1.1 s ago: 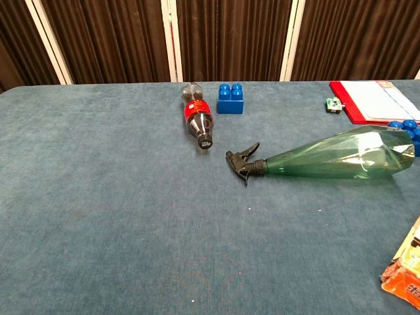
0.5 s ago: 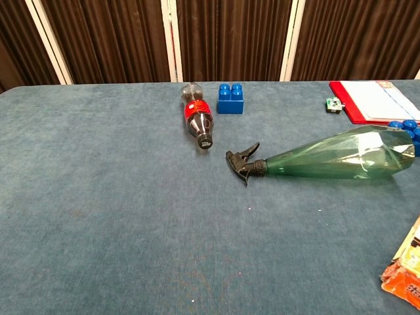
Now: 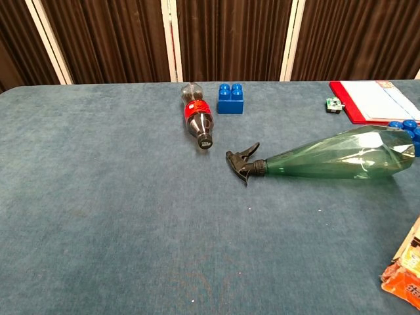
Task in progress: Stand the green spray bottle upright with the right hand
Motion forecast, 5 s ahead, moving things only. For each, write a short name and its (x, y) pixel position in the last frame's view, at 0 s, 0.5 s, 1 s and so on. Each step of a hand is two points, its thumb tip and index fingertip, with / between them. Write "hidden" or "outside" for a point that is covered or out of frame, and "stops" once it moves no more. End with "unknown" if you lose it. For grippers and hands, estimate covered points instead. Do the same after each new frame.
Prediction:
green spray bottle: (333, 156) (333, 156) (333, 156) (333, 156) (332, 148) (330, 133) (320, 125) (322, 90) (354, 72) (335, 115) (317, 131)
right robot hand: outside (353, 195)/(323, 117) (336, 190)/(305, 133) (334, 186)/(304, 134) (329, 176)/(305, 127) (323, 160)/(301, 111) (318, 152)/(311, 97) (306, 110)/(312, 73) (339, 76)/(350, 29) (307, 154)/(305, 111) (291, 179)/(289, 132)

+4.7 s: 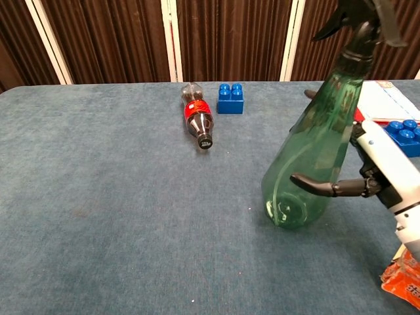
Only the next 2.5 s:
green spray bottle: (320, 130) (315, 132) (310, 133) stops
orange snack bag: (406, 269) (406, 269) (406, 269) (406, 270) (411, 278) (412, 277)
right robot hand: (291, 177)/(291, 130) (290, 181)/(288, 134) (290, 188)/(292, 132) (298, 192)/(310, 117) (361, 189)/(361, 87) outside

